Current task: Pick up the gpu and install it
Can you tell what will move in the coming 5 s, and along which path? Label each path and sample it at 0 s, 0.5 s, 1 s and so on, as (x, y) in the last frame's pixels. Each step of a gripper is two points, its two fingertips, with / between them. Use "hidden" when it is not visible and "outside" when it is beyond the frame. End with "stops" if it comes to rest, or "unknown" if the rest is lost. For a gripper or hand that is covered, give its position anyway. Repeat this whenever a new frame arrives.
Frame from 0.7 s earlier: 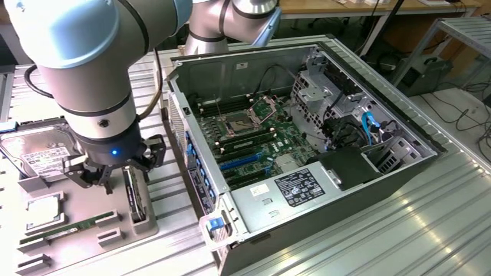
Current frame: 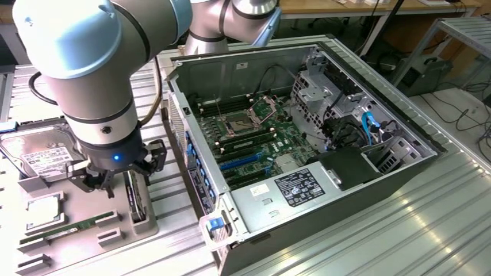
gripper: (146, 184)/(114, 194) (145, 184)/(115, 194) (144, 184)/(117, 193) (141, 185)/(119, 192) (141, 186)/(123, 191) (141, 186)/(124, 192) (139, 187)/(122, 193) (140, 187)/(123, 193) (140, 187)/(123, 193) (138, 188)/(126, 192) (137, 189)/(127, 192)

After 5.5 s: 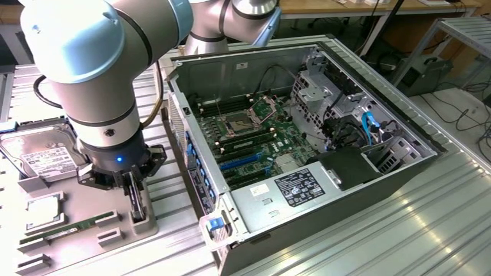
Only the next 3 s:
slim graphics card: (135, 197) (135, 197) (135, 196) (134, 195) (133, 192) (131, 188) (130, 186)
gripper: (137, 189)/(127, 192) (137, 189)/(127, 192) (137, 188)/(127, 192) (136, 185)/(126, 188) (135, 181)/(124, 185) (134, 178)/(123, 181) (133, 175)/(122, 178)

